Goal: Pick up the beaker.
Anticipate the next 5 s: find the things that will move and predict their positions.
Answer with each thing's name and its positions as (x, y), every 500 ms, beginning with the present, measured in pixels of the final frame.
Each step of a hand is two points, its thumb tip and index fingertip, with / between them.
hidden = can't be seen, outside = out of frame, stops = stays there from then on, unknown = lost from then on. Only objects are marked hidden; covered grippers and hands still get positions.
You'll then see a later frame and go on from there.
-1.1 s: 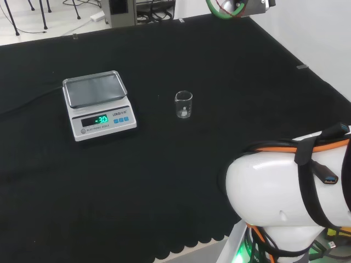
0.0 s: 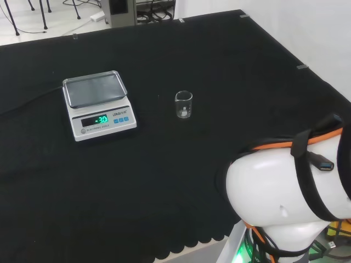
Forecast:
white robot hand: outside (200, 19)/(164, 7) (190, 45)/(162, 38) (192, 65)/(163, 60) (193, 82)/(164, 80) (193, 93)/(166, 94) (194, 103)/(167, 109) (193, 105)/(168, 112) (192, 104)/(168, 112) (195, 105)/(173, 113) (196, 106)/(177, 113)

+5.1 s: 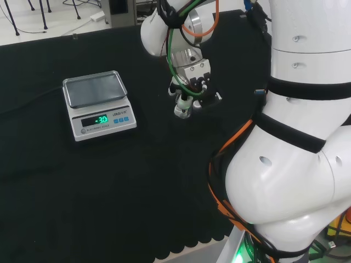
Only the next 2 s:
small clear glass beaker: (184, 105) (184, 104) (183, 102) (181, 98) (180, 94)
white robot hand: (196, 106)/(178, 112) (195, 105)/(177, 110) (193, 104)/(175, 106) (193, 98)/(173, 102) (192, 93)/(172, 98)

